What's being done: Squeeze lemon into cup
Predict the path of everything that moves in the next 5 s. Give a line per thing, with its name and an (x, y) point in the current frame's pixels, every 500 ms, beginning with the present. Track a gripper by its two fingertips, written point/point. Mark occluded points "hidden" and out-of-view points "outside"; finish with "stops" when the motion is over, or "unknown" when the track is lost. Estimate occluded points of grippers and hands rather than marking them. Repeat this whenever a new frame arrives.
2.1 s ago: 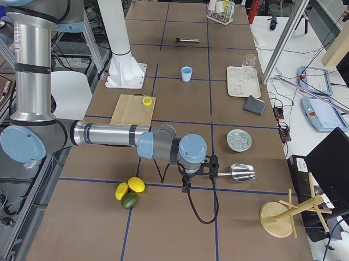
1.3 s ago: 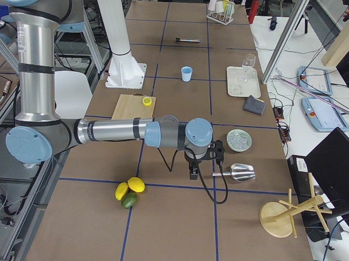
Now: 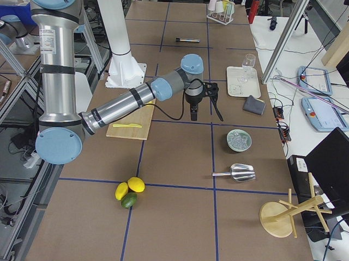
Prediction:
robot's left gripper: outside outside/(199, 4) (204, 2)/(200, 7) stops
robot's right gripper: (194, 104)/(194, 119) (183, 92)/(181, 105) (167, 84)/(164, 96) (155, 88)/(152, 98) (149, 94)/(146, 104) (149, 95)/(145, 105) (149, 96)/(145, 106) (148, 96)/(145, 106) (148, 98)/(146, 105) (149, 98)/(147, 104) (150, 97)/(148, 102)

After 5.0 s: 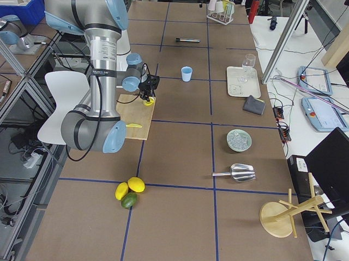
yellow lemon slice: (150, 99) (151, 97) (152, 95) (154, 90) (158, 83) (166, 75) (182, 65) (185, 65) (187, 68) hidden hidden
robot's right gripper: (150, 97)/(149, 101) (150, 96)/(149, 97) (151, 92)/(150, 94) (154, 88)/(153, 90) (160, 76)/(160, 77) (173, 65)/(172, 66) (183, 61)/(183, 62) (186, 64)/(186, 65) (187, 66)/(186, 68) (188, 62)/(185, 68) (188, 60)/(185, 67)

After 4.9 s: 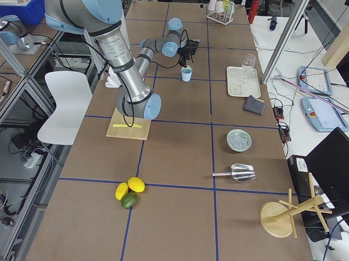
steel muddler with black tip: (188, 40) (188, 40) (188, 40) (188, 40) (188, 40) (188, 40) (188, 40) (188, 40) (188, 39) (190, 38) (197, 34)
robot's left gripper: (205, 4)/(201, 8) (205, 4)/(202, 8) (202, 12)/(200, 16) (195, 22)/(193, 27) (193, 30)/(193, 35) (192, 34)/(191, 40) (193, 37)/(192, 42) (193, 38)/(192, 43) (192, 39)/(192, 43) (193, 39)/(193, 41) (202, 32)/(202, 34)
robot's right gripper: (188, 61)/(185, 67) (188, 59)/(184, 68) (189, 63)/(185, 73) (194, 78)/(193, 87) (202, 97)/(205, 108) (206, 114)/(211, 129) (206, 121)/(211, 137) (206, 121)/(211, 137) (206, 121)/(211, 136) stops

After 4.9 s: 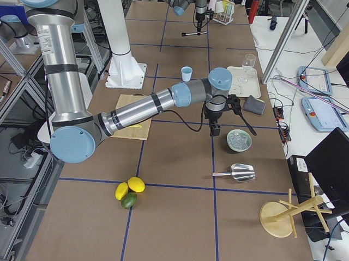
steel muddler with black tip: (194, 34) (207, 33) (209, 34) (209, 35) (210, 36) (204, 39) (197, 44) (193, 49) (192, 53) (190, 58) (189, 61)
robot's left gripper: (200, 33)/(199, 35) (212, 30)/(212, 32) (214, 36)/(213, 39) (218, 31)/(217, 33) (215, 31)/(214, 32) (205, 35)/(204, 37) (202, 37)/(200, 38) (197, 42)/(196, 44) (197, 47)/(195, 49) (194, 51)/(193, 53) (192, 57)/(190, 59)
robot's right gripper: (207, 119)/(212, 135) (207, 119)/(212, 135) (200, 133)/(203, 150) (196, 147)/(196, 165) (194, 152)/(193, 171) stops

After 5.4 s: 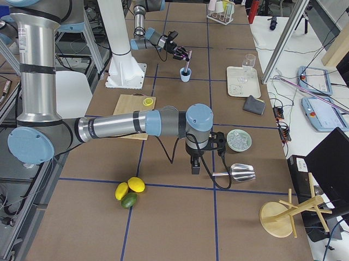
steel muddler with black tip: (188, 64) (191, 54) (194, 44) (194, 37) (192, 32) (189, 27) (189, 25) (189, 27) (188, 32) (188, 36) (187, 39)
robot's left gripper: (191, 58)/(190, 60) (191, 52)/(189, 54) (193, 39)/(191, 41) (202, 31)/(199, 33) (199, 29)/(196, 30) (194, 25)/(191, 25) (195, 24)/(193, 24) (194, 27)/(193, 28) (194, 31)/(194, 33) (194, 37)/(193, 38) (191, 43)/(191, 44)
robot's right gripper: (194, 151)/(195, 170) (195, 150)/(196, 169) (195, 149)/(196, 168) (195, 149)/(196, 168) (194, 149)/(196, 168) (195, 148)/(196, 167) (196, 146)/(197, 165) stops

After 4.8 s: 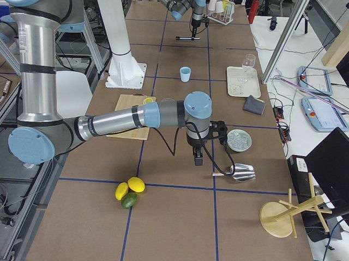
robot's left gripper: (192, 40)/(192, 42) (191, 43)/(191, 45) (192, 43)/(191, 45) (194, 38)/(194, 44) (201, 28)/(201, 33) (210, 12)/(208, 18) outside/(208, 4) outside outside stops
robot's right gripper: (196, 144)/(198, 163) (195, 144)/(197, 163) (196, 144)/(198, 162) (196, 143)/(199, 162) (196, 143)/(199, 162) (193, 146)/(195, 165) (192, 150)/(192, 170) (192, 154)/(192, 173) (191, 156)/(192, 175) stops

